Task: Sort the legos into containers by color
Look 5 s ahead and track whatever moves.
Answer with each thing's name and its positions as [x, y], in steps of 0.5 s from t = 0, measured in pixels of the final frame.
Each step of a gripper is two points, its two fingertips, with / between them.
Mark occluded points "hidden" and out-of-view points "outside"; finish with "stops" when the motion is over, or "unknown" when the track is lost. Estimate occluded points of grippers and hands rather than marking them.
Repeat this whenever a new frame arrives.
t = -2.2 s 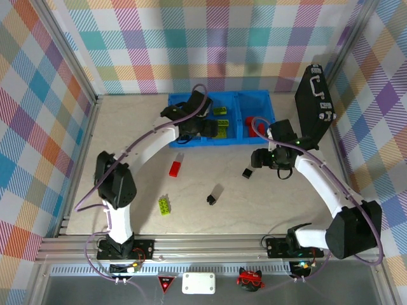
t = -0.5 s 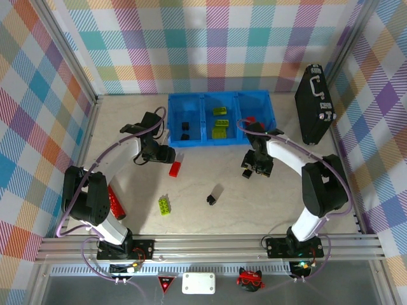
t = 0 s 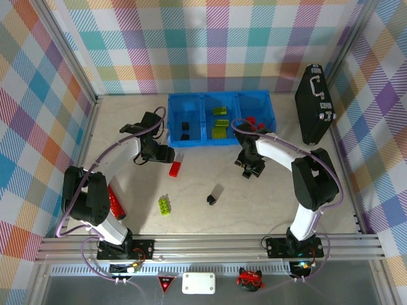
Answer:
black lego brick: [247, 173] [247, 173] hidden hidden hidden hidden hidden hidden hidden [196, 137] [196, 137]
robot's left gripper: [156, 152]/[167, 159] [156, 152]/[166, 159] [155, 151]/[166, 158] [150, 150]/[161, 156] [144, 147]/[156, 153] [141, 146]/[153, 151] stops
robot's right gripper: [242, 168]/[253, 175] [242, 171]/[251, 176] [241, 170]/[247, 174] [214, 152]/[221, 155] [189, 142]/[198, 143] [181, 132]/[190, 132] [185, 132]/[194, 131] [184, 137]/[194, 135] [191, 152]/[202, 149] [204, 187]/[215, 183] [208, 205]/[218, 201]

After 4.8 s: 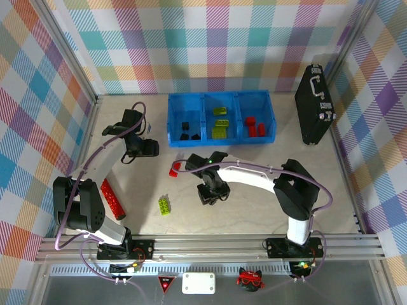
black lego brick: [211, 200] [211, 200] hidden hidden hidden hidden hidden hidden hidden [194, 128] [194, 128]
robot's left gripper: [140, 146]/[152, 152] [140, 146]/[152, 152] [140, 146]/[152, 152] [139, 146]/[151, 152] [139, 146]/[151, 152] [140, 146]/[152, 152] [140, 146]/[152, 152] [141, 147]/[153, 152] [142, 147]/[153, 152] [151, 152]/[161, 157] [164, 161]/[174, 168]
robot's right gripper: [207, 203]/[217, 199] [207, 204]/[217, 201] [208, 204]/[214, 202] [206, 202]/[212, 200] [194, 186]/[200, 184] [186, 151]/[192, 149] [190, 136]/[196, 135] [187, 134]/[193, 133] [186, 134]/[195, 132] [196, 127]/[207, 125] [229, 136]/[241, 135]

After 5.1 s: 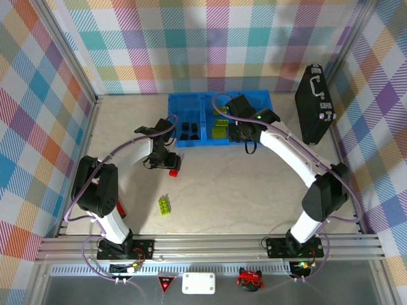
red lego brick: [175, 169] [175, 169] [175, 169] [176, 169] hidden [231, 140] [246, 129] hidden hidden hidden hidden
robot's left gripper: [164, 162]/[174, 169] [170, 167]/[178, 173] [170, 167]/[177, 172] [171, 168]/[176, 172] [184, 161]/[189, 165] [215, 147]/[220, 150] [245, 130]/[250, 133] [251, 126]/[257, 129] [248, 122]/[257, 127] [247, 122]/[256, 127] [232, 136]/[240, 141]
robot's right gripper: [232, 137]/[243, 136] [236, 140]/[248, 140] [235, 140]/[247, 140] [235, 140]/[246, 140] [239, 140]/[250, 140] [270, 151]/[282, 154] [276, 160]/[287, 163] [276, 164]/[288, 167] [276, 166]/[287, 169] [275, 167]/[286, 171] [266, 168]/[276, 171]

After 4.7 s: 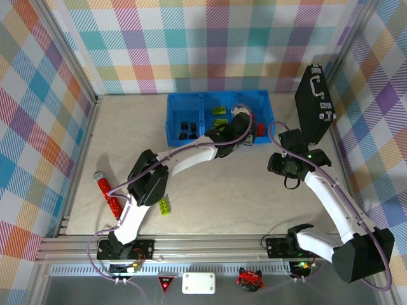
lime green lego brick: [164, 206] [164, 206] [164, 206] [164, 206] [164, 206] [164, 206] [164, 206] [168, 200] [188, 177] [213, 144] hidden
robot's left gripper: [242, 124]/[251, 129] [217, 150]/[225, 156] [178, 165]/[189, 169] [158, 177]/[172, 180] [156, 197]/[168, 199] [159, 200]/[169, 201] [159, 202]/[168, 203] [161, 200]/[168, 200] [184, 173]/[190, 175] [211, 138]/[216, 140] [213, 119]/[218, 121]
robot's right gripper: [271, 167]/[282, 170] [263, 168]/[274, 171] [260, 169]/[270, 172] [259, 168]/[269, 171] [258, 169]/[268, 172] [258, 169]/[267, 172] [258, 169]/[267, 172] [258, 169]/[267, 172] [259, 170]/[269, 173] stops

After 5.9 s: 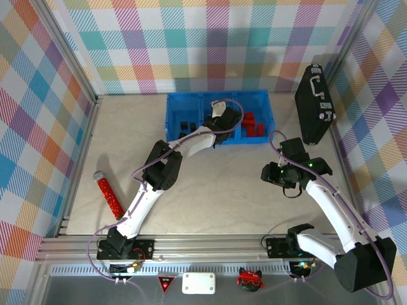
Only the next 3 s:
robot's left gripper: [209, 114]/[217, 117] [209, 109]/[220, 113] [178, 119]/[199, 128] [119, 142]/[142, 146] [108, 153]/[131, 154] [122, 148]/[144, 151] [130, 144]/[151, 150]
robot's right gripper: [263, 178]/[272, 181] [262, 177]/[276, 182] [264, 165]/[287, 170] [270, 160]/[293, 161] [266, 150]/[288, 150] [267, 147]/[288, 147] [267, 146]/[287, 146]

